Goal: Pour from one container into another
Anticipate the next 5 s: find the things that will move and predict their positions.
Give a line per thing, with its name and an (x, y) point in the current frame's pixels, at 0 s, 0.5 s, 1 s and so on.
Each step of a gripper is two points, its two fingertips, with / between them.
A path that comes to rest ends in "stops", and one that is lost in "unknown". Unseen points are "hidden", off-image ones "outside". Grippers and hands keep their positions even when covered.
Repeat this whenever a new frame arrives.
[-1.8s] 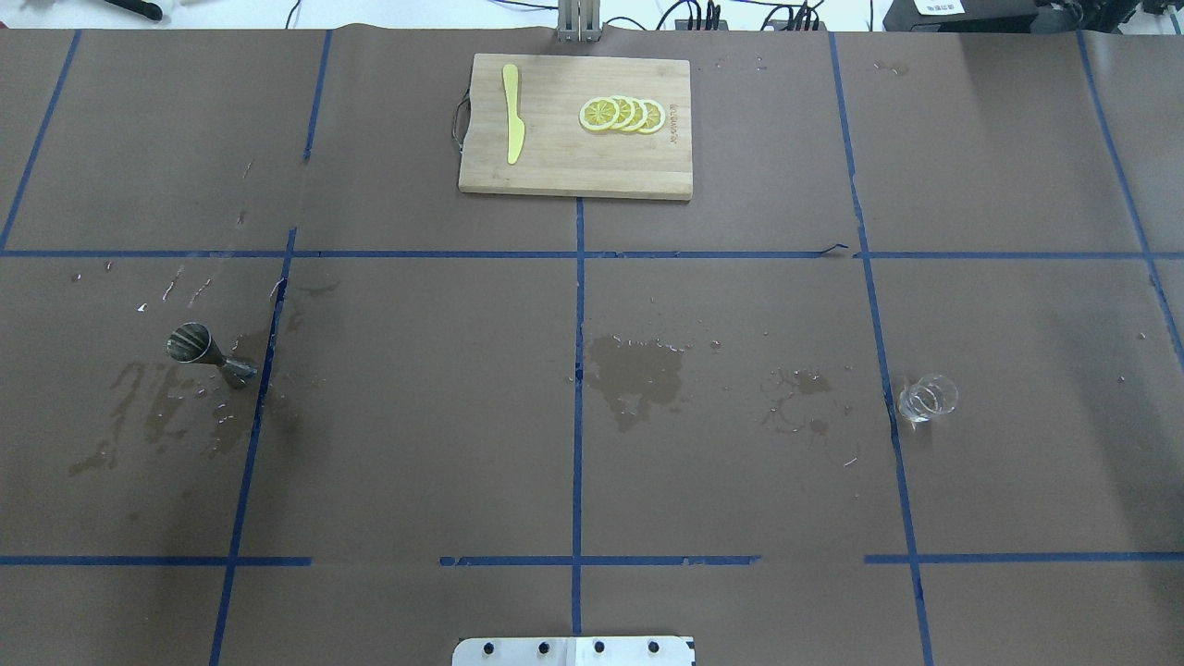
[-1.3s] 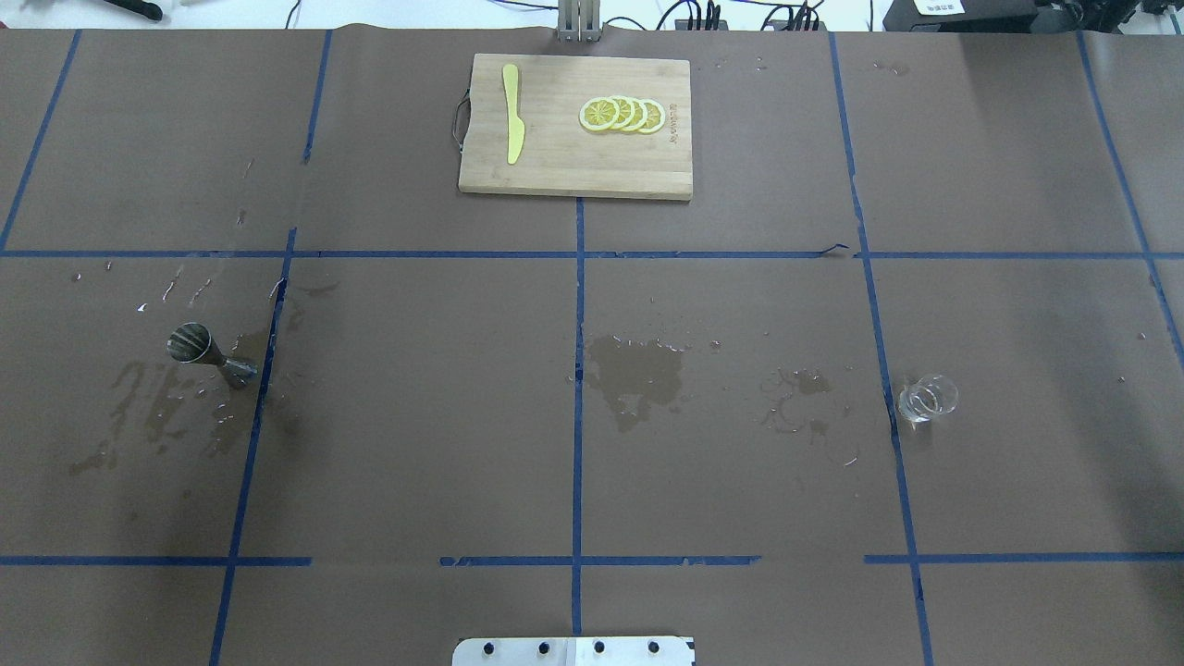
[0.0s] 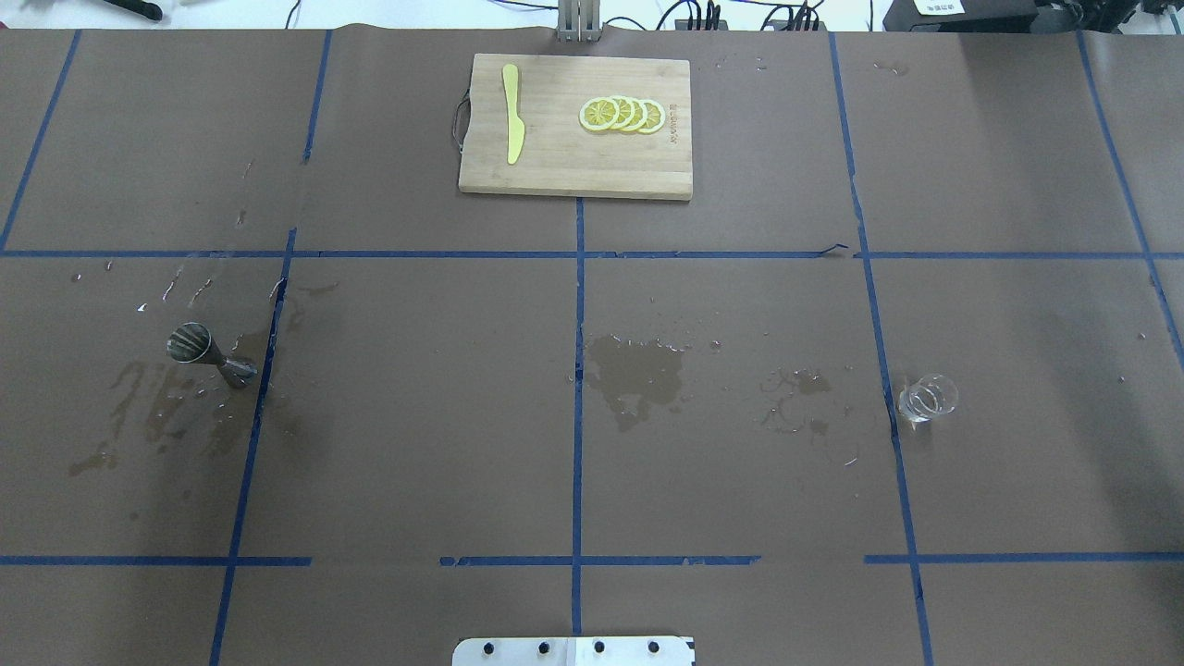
robot's left gripper: outside outside/(14, 231) (54, 234)/(104, 267) (119, 281)/(175, 308) (140, 313)/(201, 338) (161, 333)/(223, 357) (177, 340)/(238, 364) (191, 343)/(246, 365) (207, 344)/(243, 358) stops

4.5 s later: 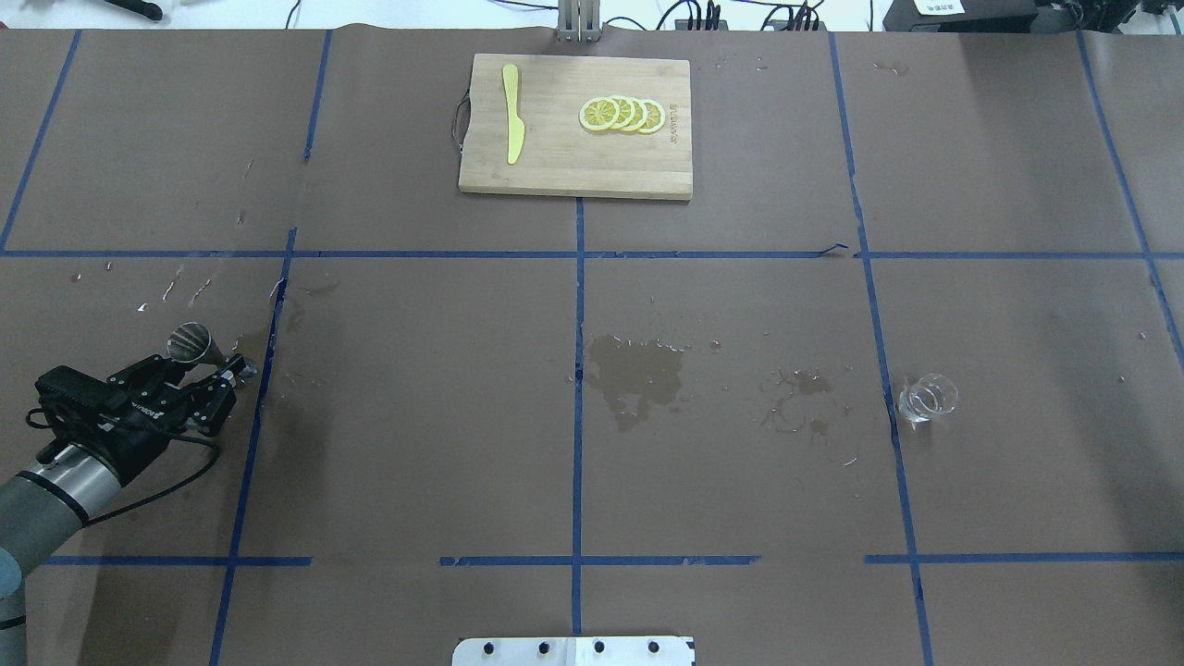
steel jigger: (211, 355) (211, 355) (211, 354) (214, 358) (240, 374) (311, 353) (392, 322) (473, 291) (576, 285) (622, 306) (624, 323)
robot's left gripper: (210, 345)/(243, 359) (211, 347)/(243, 360) (221, 350)/(234, 355) (226, 355)/(238, 361) (255, 375)/(265, 383) (282, 346)/(291, 360) (359, 320)/(364, 337) (489, 291)/(493, 308) (582, 283)/(587, 299) (621, 313)/(625, 329) (624, 330)/(628, 346)

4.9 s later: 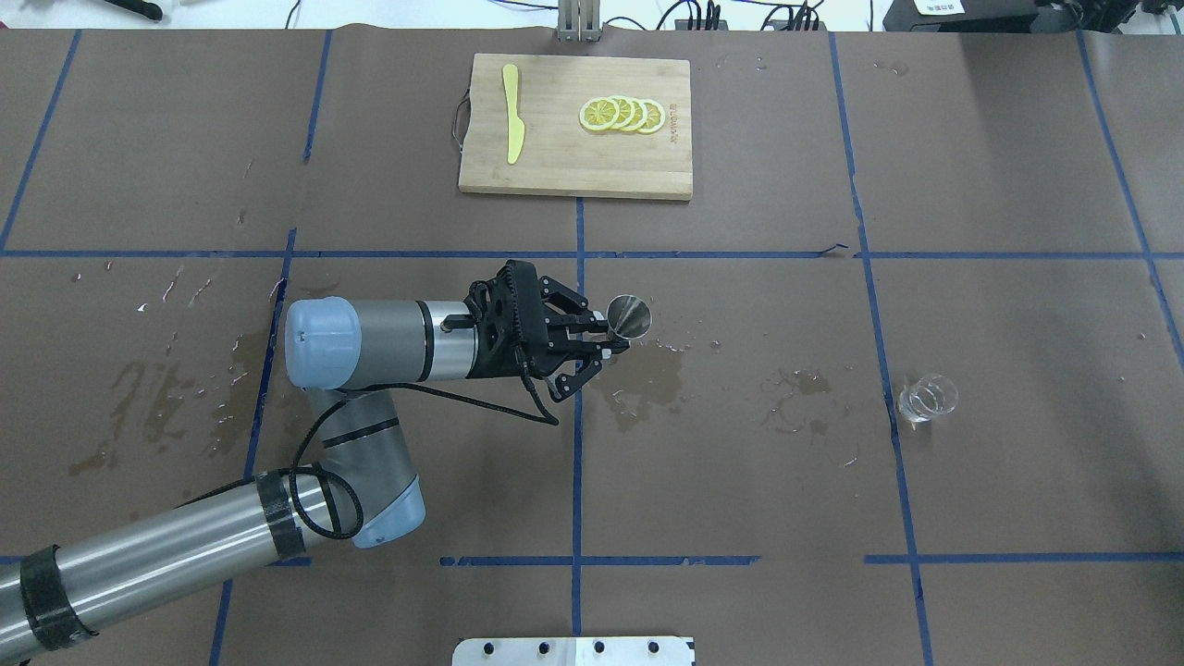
steel jigger: (625, 322) (620, 325) (617, 327) (614, 327) (610, 330) (604, 334) stops
robot's left gripper: (625, 329)/(628, 345) (620, 332)/(624, 348) (616, 333)/(619, 349) (614, 333)/(618, 349) (609, 336)/(613, 352) (608, 338)/(611, 354) stops
robot's right gripper: outside (1055, 216)/(1128, 240) (963, 267)/(1038, 288) (926, 325)/(1002, 339) (909, 356)/(982, 366) (902, 371)/(974, 378) (896, 383)/(968, 387) (887, 388)/(957, 391) (899, 388)/(944, 390) (904, 386)/(942, 387) (901, 377)/(939, 379)

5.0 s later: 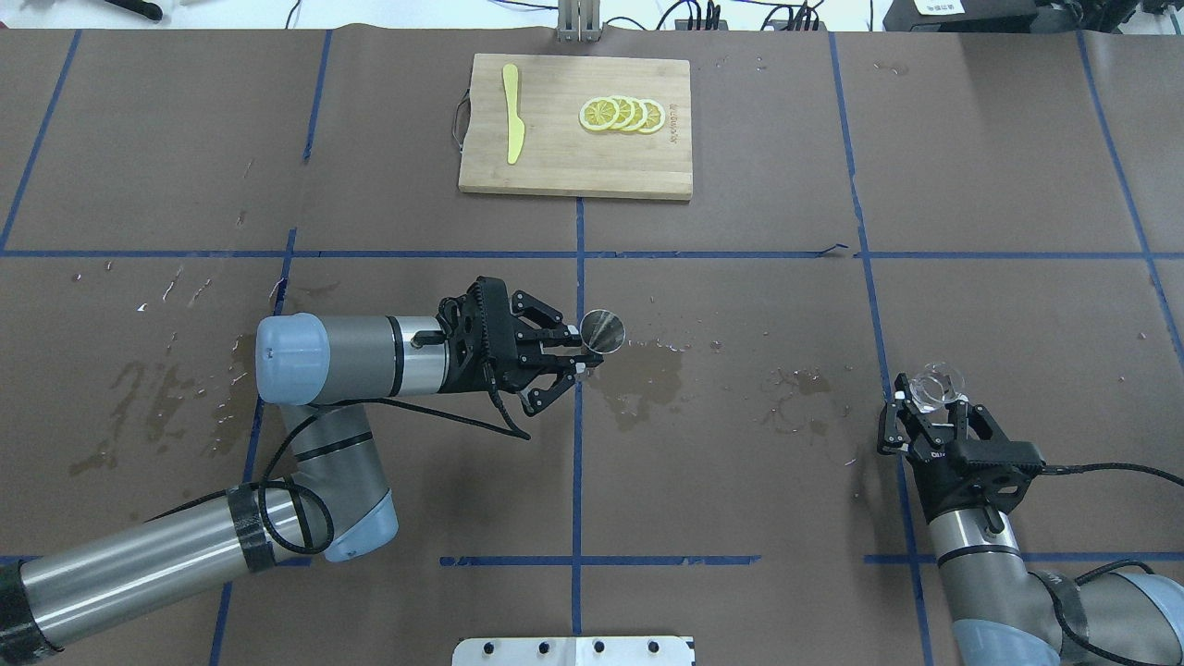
clear glass measuring cup: (934, 388) (914, 371) (855, 347) (774, 324) (705, 309) (670, 301) (663, 299) stops
robot's right gripper: (900, 376)/(938, 377) (882, 357)/(924, 355) (827, 336)/(870, 331) (745, 316)/(789, 306) (673, 300)/(718, 288) (648, 291)/(690, 275) (654, 293)/(691, 272) (655, 296)/(687, 272) stops

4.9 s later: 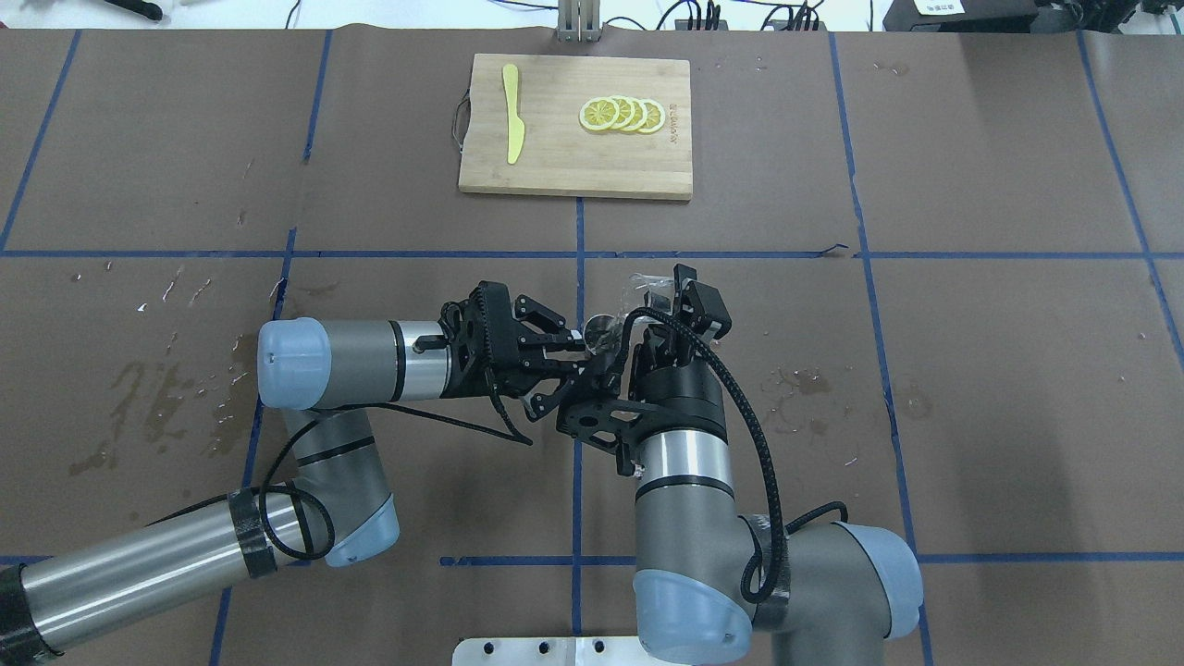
steel jigger: (601, 342) (601, 342) (601, 342) (601, 342) (601, 342) (602, 342) (603, 342) (592, 341) (554, 339) (478, 329) (382, 330)
clear glass measuring cup: (657, 302) (657, 301) (657, 300) (657, 300) (656, 298) (654, 294) (658, 296) (708, 288) (766, 275) (810, 270) (812, 270)
robot's left gripper: (603, 348)/(607, 364) (603, 348)/(607, 364) (604, 348)/(608, 364) (605, 348)/(608, 364) (606, 347)/(609, 364) (606, 347)/(609, 364) (606, 347)/(610, 363) (599, 346)/(603, 362) (565, 344)/(568, 360) (493, 331)/(497, 347) (394, 324)/(398, 340)
robot's right gripper: (658, 297)/(681, 268) (658, 296)/(678, 266) (660, 294)/(677, 263) (662, 294)/(678, 262) (664, 294)/(678, 262) (658, 288)/(679, 256) (651, 293)/(683, 263) (685, 286)/(727, 263) (743, 273)/(787, 259) (778, 268)/(822, 255) (782, 266)/(826, 254)

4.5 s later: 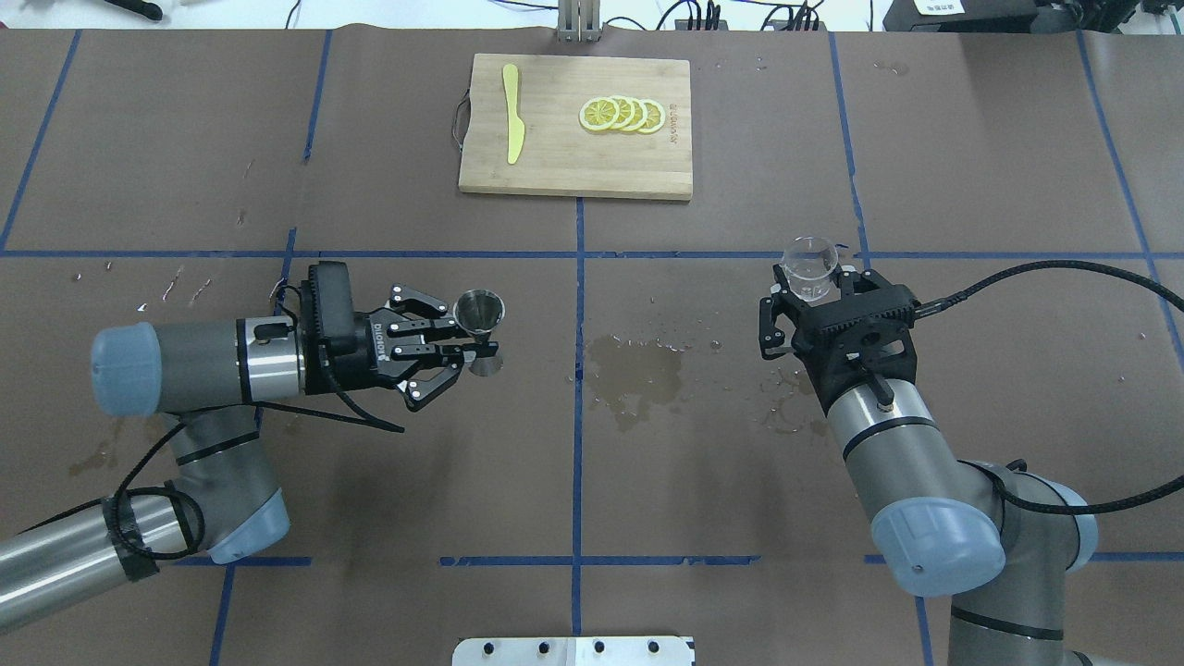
steel jigger: (481, 329) (385, 330) (290, 330) (194, 331) (181, 346) (174, 363) (179, 365) (190, 361) (195, 365) stops
robot's left gripper: (497, 332)/(501, 348) (398, 323)/(402, 339) (305, 326)/(311, 340) (214, 330)/(220, 342) (202, 353)/(210, 364) (200, 370)/(210, 378) (187, 352)/(200, 359) (202, 355)/(215, 361) (210, 363)/(222, 369) stops

